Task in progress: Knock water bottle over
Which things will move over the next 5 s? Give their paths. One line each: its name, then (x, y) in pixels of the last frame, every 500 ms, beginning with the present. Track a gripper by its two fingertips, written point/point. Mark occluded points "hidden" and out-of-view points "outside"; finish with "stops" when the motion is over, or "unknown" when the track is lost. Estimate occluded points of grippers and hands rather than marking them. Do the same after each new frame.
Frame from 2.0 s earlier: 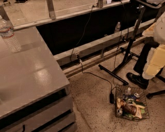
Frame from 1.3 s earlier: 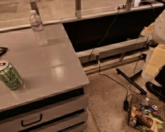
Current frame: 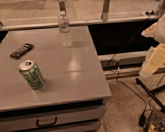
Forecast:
white gripper with yellow fingers: (142, 76)/(142, 34) (136, 72)/(144, 37) (124, 68)/(138, 38) (114, 61)/(129, 35) (106, 54)/(122, 31) (104, 53)/(120, 31) (98, 54)/(113, 31) (90, 54)/(106, 31) (84, 51)/(99, 30) (77, 49)/(92, 30) (69, 46)/(84, 28)

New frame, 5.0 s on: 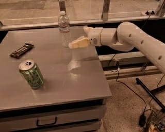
clear plastic water bottle: (65, 30) (65, 30) (65, 30) (65, 30) (65, 29) (65, 26) (67, 24) (69, 24) (71, 23) (72, 25) (72, 29)
white gripper with yellow fingers: (69, 46)/(84, 28) (64, 44)/(79, 26) (62, 42)/(76, 26) (58, 40)/(70, 26) (57, 37)/(64, 29) (59, 33)/(64, 26) (62, 32)/(66, 24) (67, 32)/(68, 24) (71, 32)/(69, 23) (74, 34)/(71, 25) (76, 37)/(70, 28)

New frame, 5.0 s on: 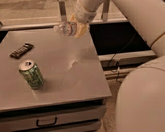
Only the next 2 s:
clear plastic water bottle: (72, 29) (70, 37) (68, 45) (68, 47) (68, 49)
white gripper with yellow fingers: (76, 37)/(70, 28) (75, 45)/(68, 35) (73, 52)/(66, 43) (72, 54)/(65, 45) (72, 55)/(65, 46)

